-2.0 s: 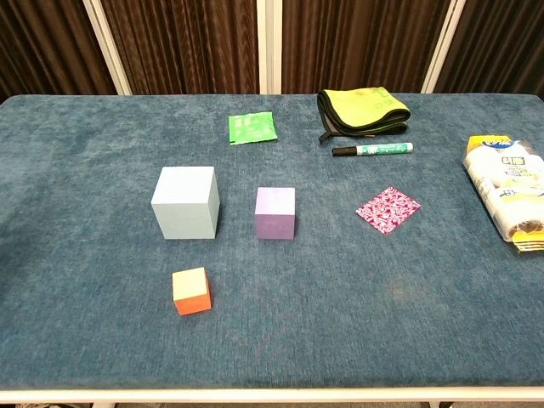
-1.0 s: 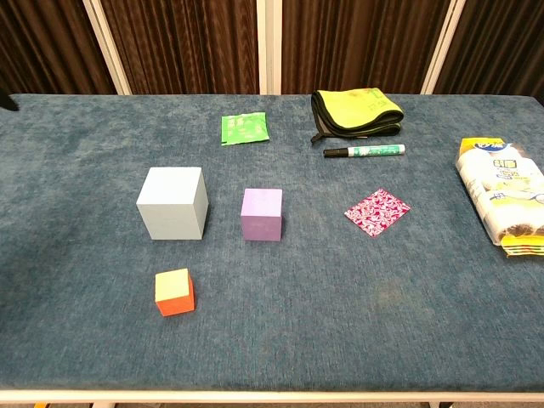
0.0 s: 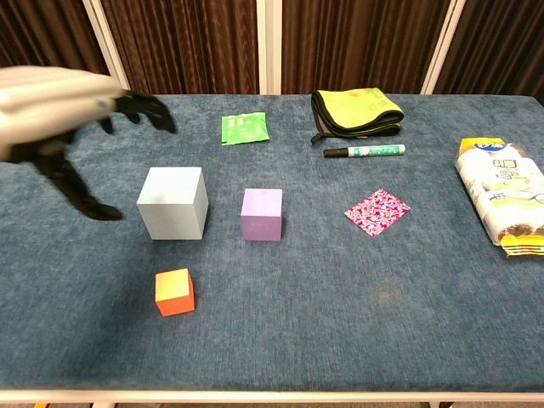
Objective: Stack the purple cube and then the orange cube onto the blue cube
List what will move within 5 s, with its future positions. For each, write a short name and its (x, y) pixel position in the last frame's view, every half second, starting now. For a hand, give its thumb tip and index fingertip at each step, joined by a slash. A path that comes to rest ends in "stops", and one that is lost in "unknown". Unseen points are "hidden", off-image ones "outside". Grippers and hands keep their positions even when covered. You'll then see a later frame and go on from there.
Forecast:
purple cube: (262, 214) (262, 214) (262, 214) (262, 214) (262, 214) (263, 212) (268, 192) (262, 140) (207, 127) (183, 150) (173, 160)
white and black robot hand: (120, 215)/(173, 130) (220, 217)/(256, 137) (238, 228)/(270, 157) (252, 230)/(278, 166) (257, 234)/(281, 175) (261, 231)/(280, 181) (267, 211)/(279, 163) (262, 159)/(273, 109) (204, 145)/(221, 96) (178, 170)/(205, 125) (168, 177)/(195, 134)

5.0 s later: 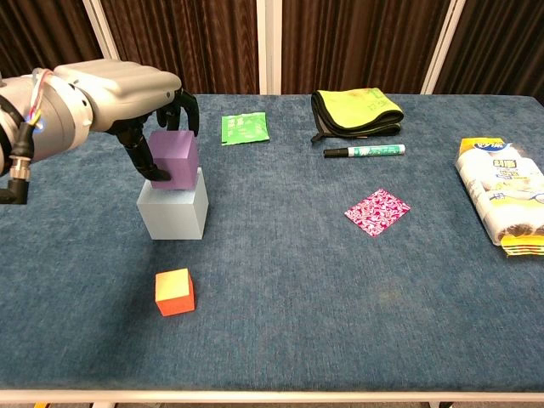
purple cube: (173, 160) (174, 163) (172, 168) stops
white and black robot hand: (168, 177)/(195, 134) (168, 181)/(196, 139) (167, 185)/(192, 144) (163, 196)/(194, 154) (153, 181)/(196, 114) (91, 150)/(140, 76) (0, 168)/(45, 93) (7, 235)/(34, 177) (46, 289)/(98, 235) (98, 310)/(146, 249) (122, 306)/(169, 239)

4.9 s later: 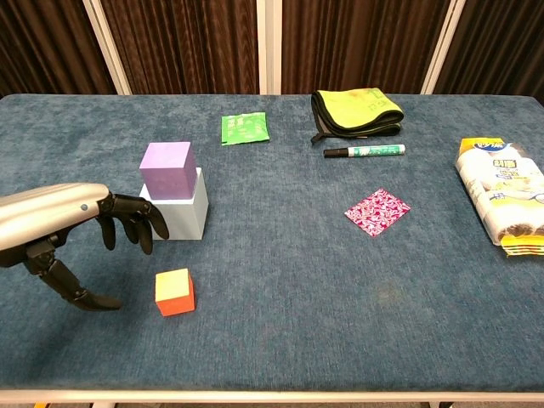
white and black robot hand: (119, 304)/(166, 237) (135, 314)/(181, 246) (117, 301)/(171, 233) (83, 299)/(146, 242) (108, 321)/(175, 293) (143, 308)/(208, 290) (161, 313)/(227, 298) (165, 311)/(229, 301) (142, 309)/(212, 302) (138, 307)/(207, 304) (147, 309)/(215, 306)

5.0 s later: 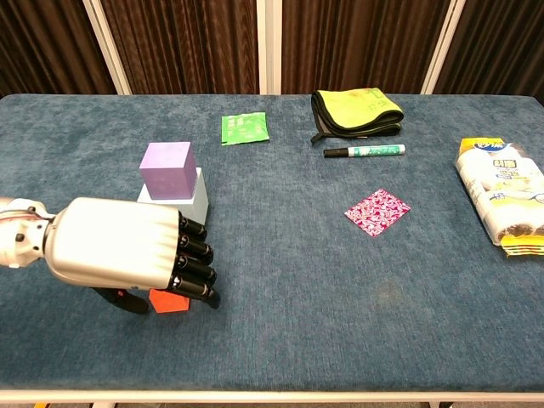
orange cube: (169, 290) (168, 291) (152, 284) (98, 239) (58, 164) (81, 117) (103, 103) (100, 88) (83, 107) (114, 116) (146, 130)
white and black robot hand: (147, 309)/(215, 306) (150, 307)/(212, 307) (139, 300)/(195, 295) (83, 256)/(143, 239) (50, 182)/(105, 158) (80, 134)/(128, 105) (105, 117)/(144, 90) (107, 101)/(137, 71) (97, 119)/(120, 88) (129, 128)/(149, 96) (162, 141)/(178, 109)

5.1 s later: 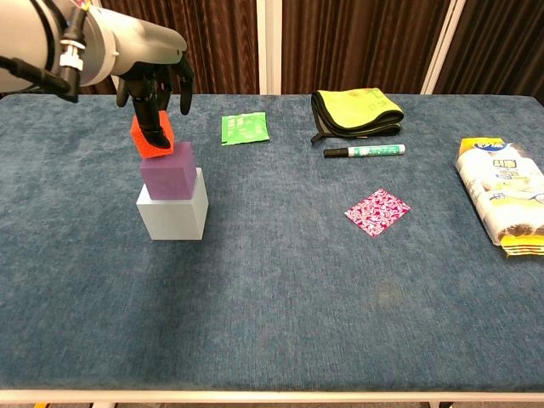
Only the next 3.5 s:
orange cube: (152, 134) (162, 133) (179, 144) (169, 138) (164, 141) stops
white and black robot hand: (168, 145)/(184, 113) (178, 144)/(194, 110) (194, 158)/(215, 123) (184, 152)/(205, 118) (177, 155)/(199, 122) (174, 165)/(212, 114) (86, 138)/(149, 75) (14, 126)/(50, 61)

